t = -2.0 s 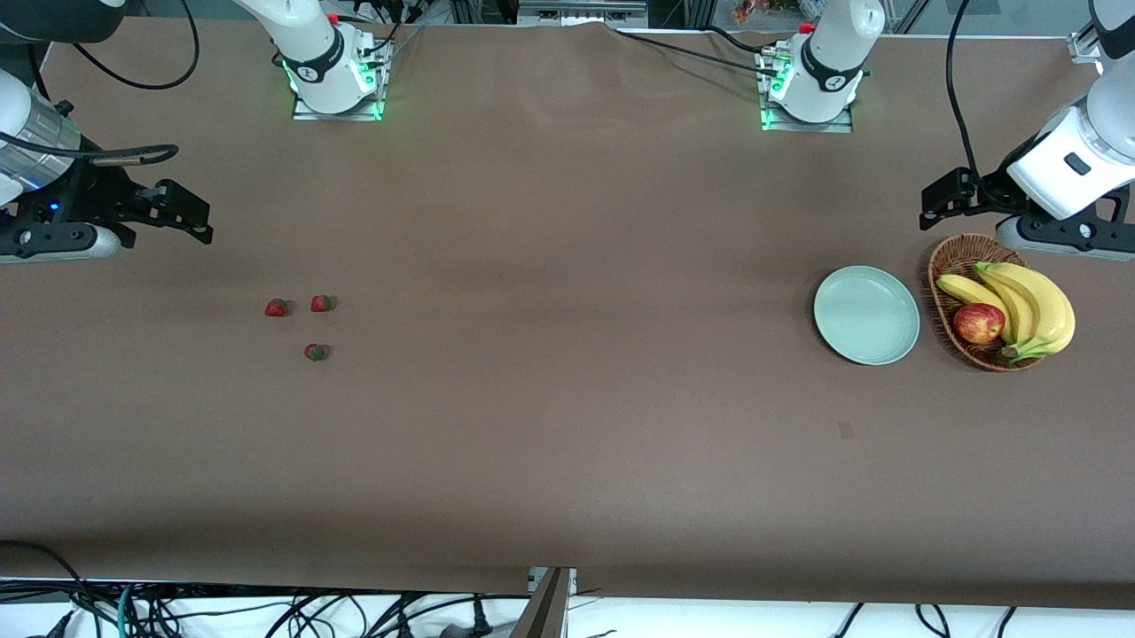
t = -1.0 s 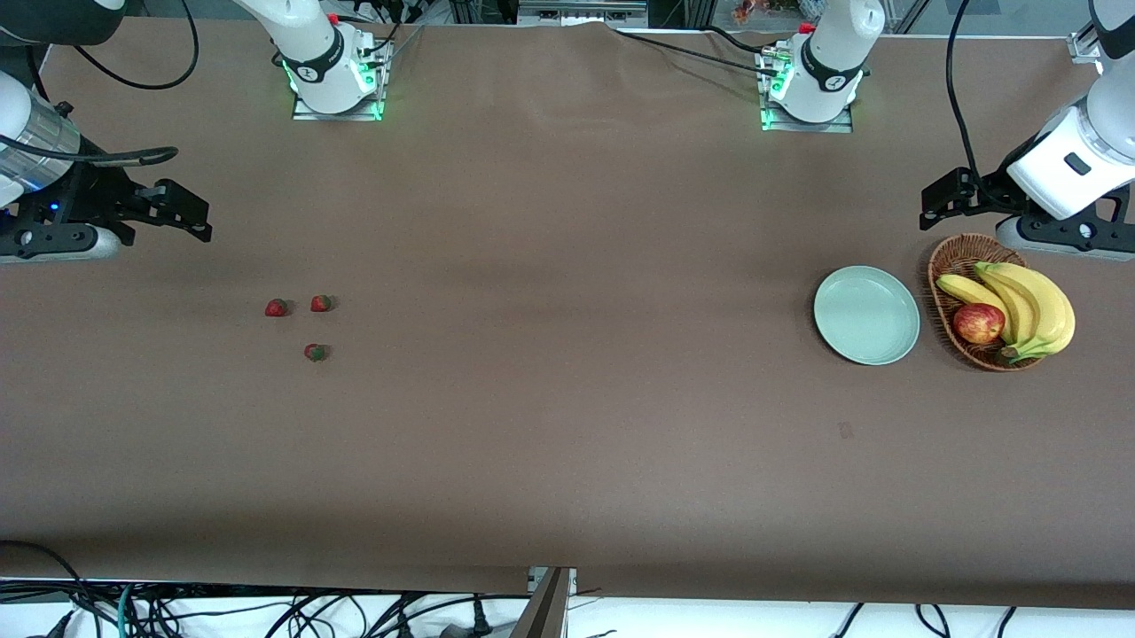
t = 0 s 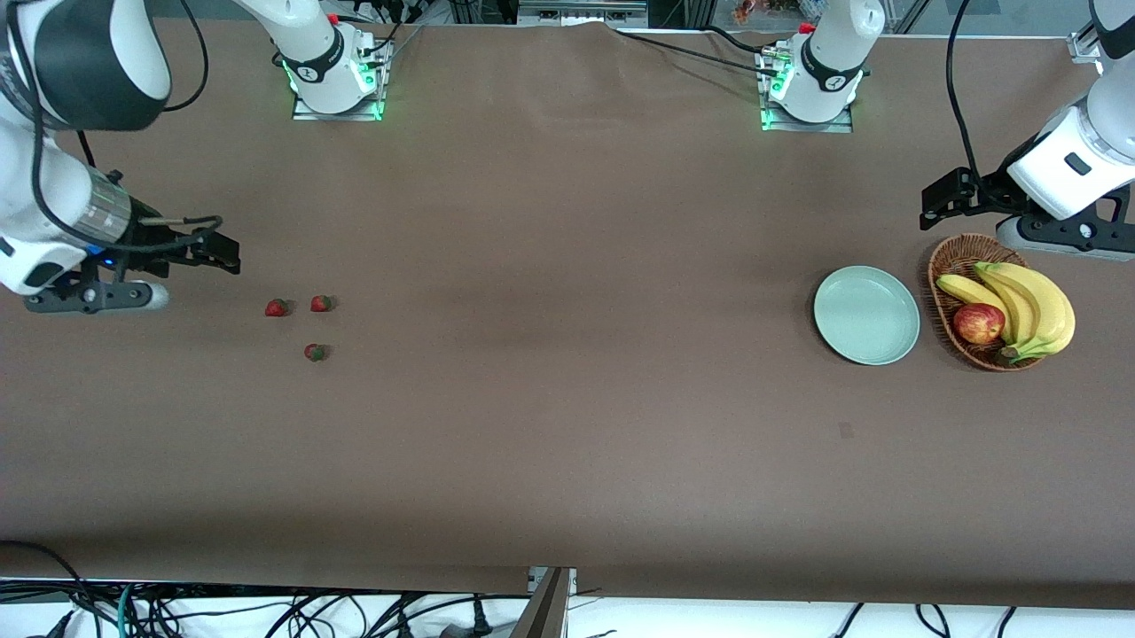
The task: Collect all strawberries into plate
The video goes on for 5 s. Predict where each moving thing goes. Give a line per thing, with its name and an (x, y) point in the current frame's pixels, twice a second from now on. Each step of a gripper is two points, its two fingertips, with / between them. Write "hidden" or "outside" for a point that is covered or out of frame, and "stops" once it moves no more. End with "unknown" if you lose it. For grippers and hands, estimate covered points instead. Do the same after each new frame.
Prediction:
dark red strawberry: (316, 353) (316, 353) (316, 353) (316, 353) (316, 353) (316, 353) (316, 353) hidden hidden hidden (662, 291)
robot's left gripper: (924, 223)/(993, 232) (924, 223)/(993, 232) (924, 223)/(993, 232) (924, 224)/(993, 232) (924, 225)/(993, 233) (924, 225)/(993, 233) (924, 226)/(993, 233) (926, 227)/(993, 233) (924, 227)/(991, 233) (927, 231)/(993, 236) (910, 249)/(972, 253)
robot's right gripper: (169, 271)/(235, 268) (197, 284)/(258, 280) (244, 316)/(297, 312) (286, 347)/(333, 342) (299, 349)/(337, 345) (309, 350)/(328, 348) (317, 351)/(333, 349) (398, 328)/(415, 328) (541, 306)/(558, 309) (648, 290)/(663, 294) (660, 284)/(682, 291)

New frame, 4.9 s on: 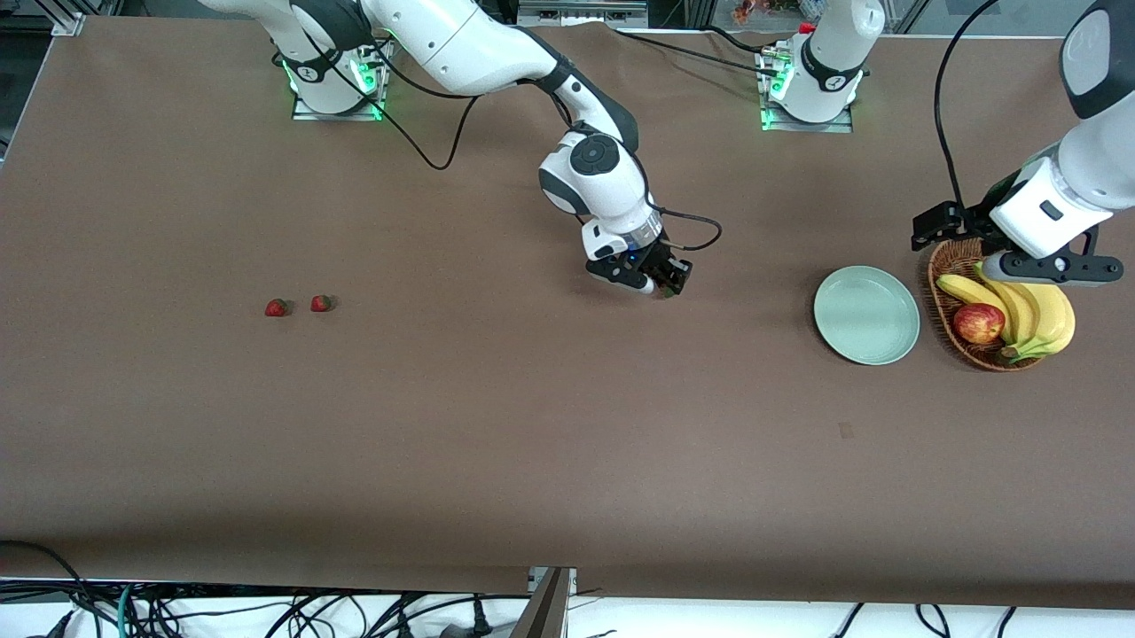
robot's left gripper: (915, 244)/(979, 248) (900, 257)/(960, 261) (841, 269)/(898, 270) (712, 271)/(765, 269) (655, 287)/(702, 281) (646, 295)/(689, 289) (642, 292)/(683, 285) (653, 293)/(666, 290) (669, 315)/(683, 311) (710, 333)/(724, 328) (819, 347)/(835, 345)
robot's right gripper: (664, 286)/(678, 291) (654, 292)/(681, 301) (591, 310)/(630, 321) (484, 316)/(529, 321) (333, 299)/(381, 293) (288, 294)/(334, 288) (295, 294)/(338, 287) (295, 311)/(336, 307) (298, 314)/(333, 310) (304, 308)/(335, 304) (311, 307)/(329, 305)

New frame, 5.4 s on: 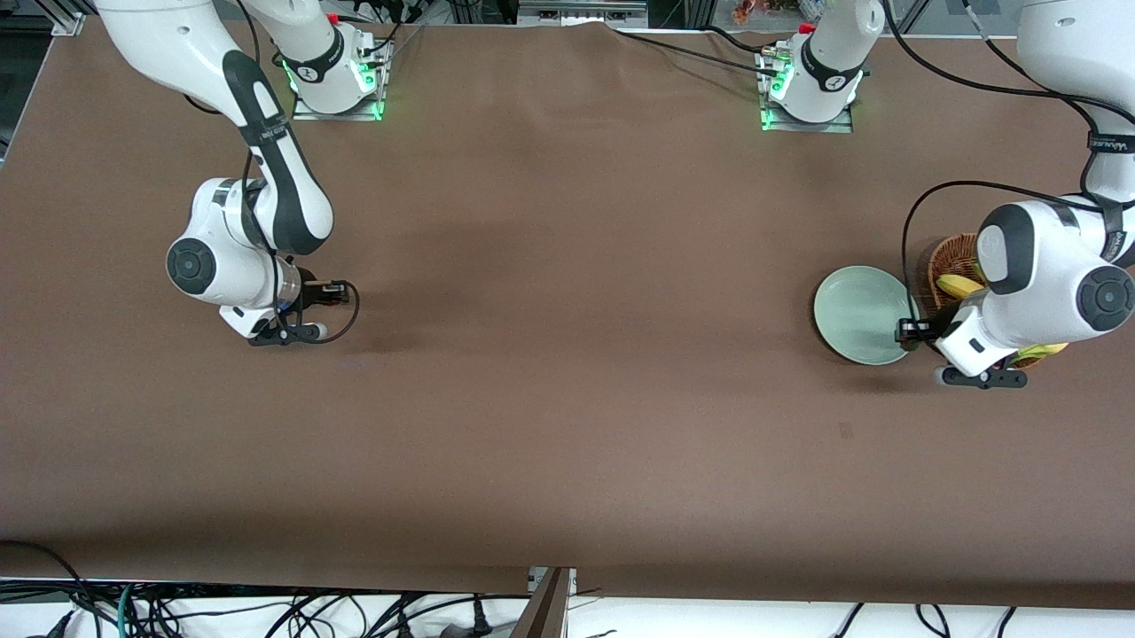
red strawberry: hidden hidden hidden (616, 278) (652, 274) (651, 276) (651, 276) (651, 276) hidden hidden hidden
robot's left gripper: (898, 335)/(913, 335) (889, 320)/(904, 322) (884, 317)/(920, 322) (909, 310)/(960, 317) (885, 313)/(936, 317) (853, 315)/(903, 315) (754, 306)/(802, 299) (673, 298)/(718, 284) (641, 293)/(683, 275) (638, 292)/(678, 275) (632, 287)/(669, 272)
robot's right gripper: (327, 300)/(344, 298) (400, 299)/(419, 299) (531, 282)/(550, 286) (620, 276)/(638, 282) (650, 268)/(671, 276) (631, 277)/(659, 288) (537, 293)/(570, 302) (420, 308)/(455, 308) (306, 319)/(339, 310) (235, 324)/(266, 311) (254, 325)/(283, 314)

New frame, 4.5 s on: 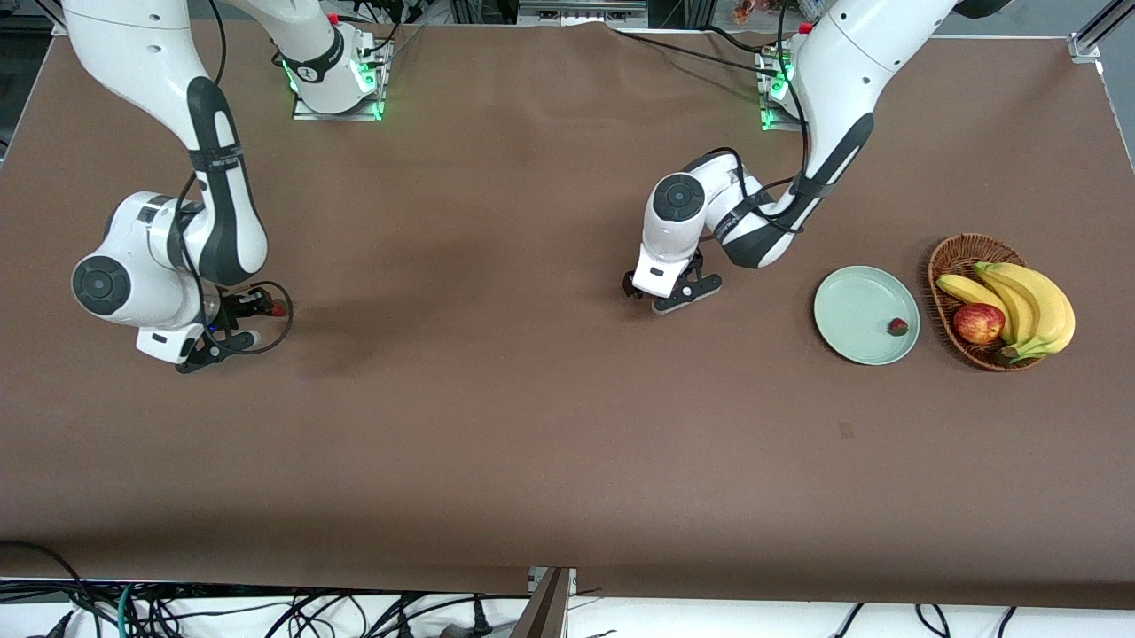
red strawberry: (277, 308) hidden hidden hidden hidden hidden hidden hidden hidden hidden (665, 282)
robot's left gripper: (639, 292)/(678, 276) (633, 287)/(670, 272) (643, 289)/(657, 283) (691, 314)/(706, 307) (735, 327)/(751, 321) (862, 335)/(879, 333) (879, 327)/(895, 327) (860, 321)/(880, 321) (870, 324)/(920, 329) (847, 325)/(897, 330) (812, 323)/(863, 325)
robot's right gripper: (236, 324)/(267, 311) (253, 325)/(282, 314) (264, 320)/(292, 310) (273, 318)/(287, 313) (275, 318)/(290, 313) (301, 316)/(316, 312) (386, 306)/(402, 304) (519, 277)/(535, 280) (596, 288)/(610, 294) (642, 280)/(656, 287) (622, 287)/(646, 300)

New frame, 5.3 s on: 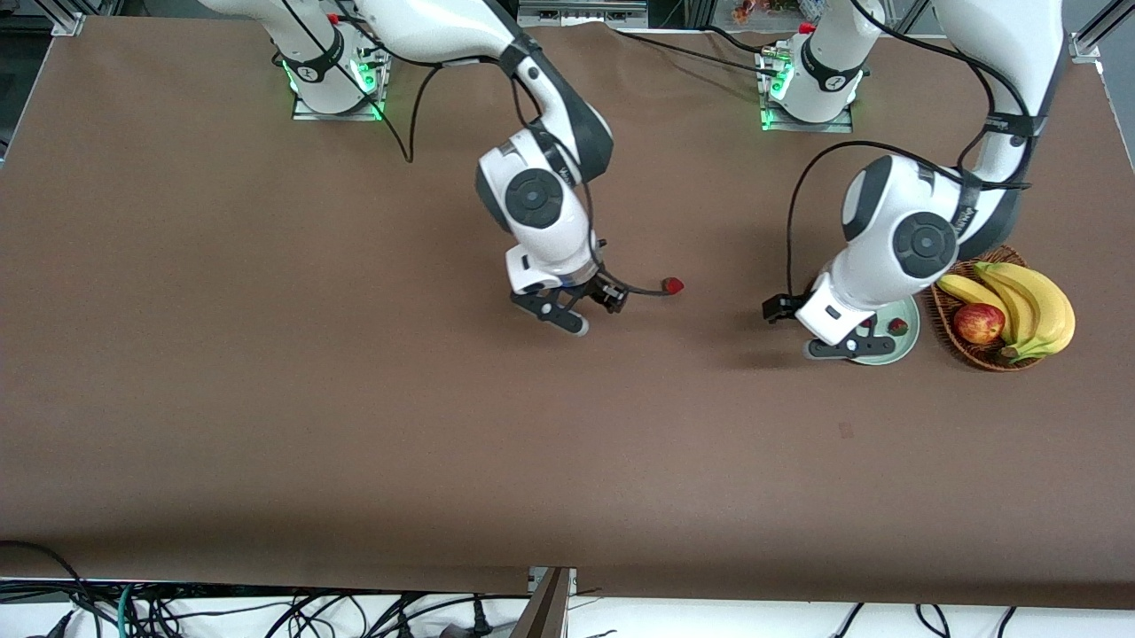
robot's left gripper: (769, 317)/(819, 315) (695, 296)/(741, 287) (654, 286)/(697, 276) (658, 289)/(690, 280) (663, 291)/(678, 286) (687, 312)/(703, 305) (759, 334)/(776, 328) (853, 334)/(871, 332) (839, 320)/(856, 319) (823, 319)/(856, 319) (852, 323)/(902, 325)
robot's right gripper: (582, 295)/(609, 308) (516, 303)/(547, 313) (419, 289)/(455, 294) (313, 254)/(353, 254) (214, 210)/(262, 204) (199, 227)/(255, 218) (197, 229)/(255, 220) (180, 234)/(241, 225) (154, 239)/(218, 232) stops

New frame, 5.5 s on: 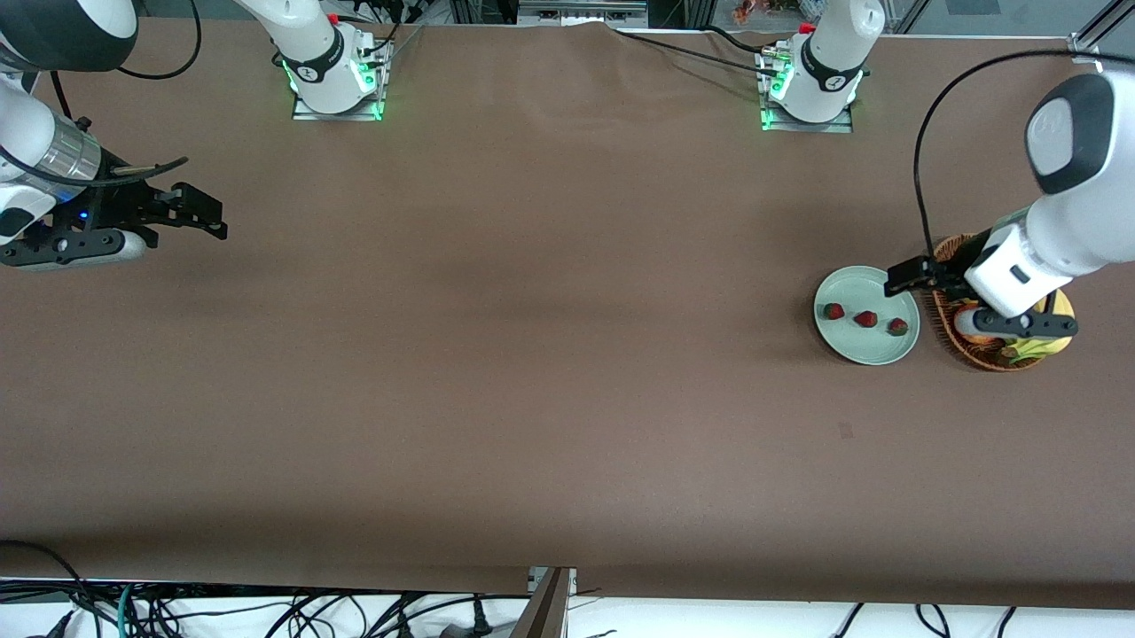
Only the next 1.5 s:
robot's left gripper: (886, 291)/(943, 295) (887, 244)/(947, 249) (924, 226)/(990, 230) (942, 228)/(1013, 231)

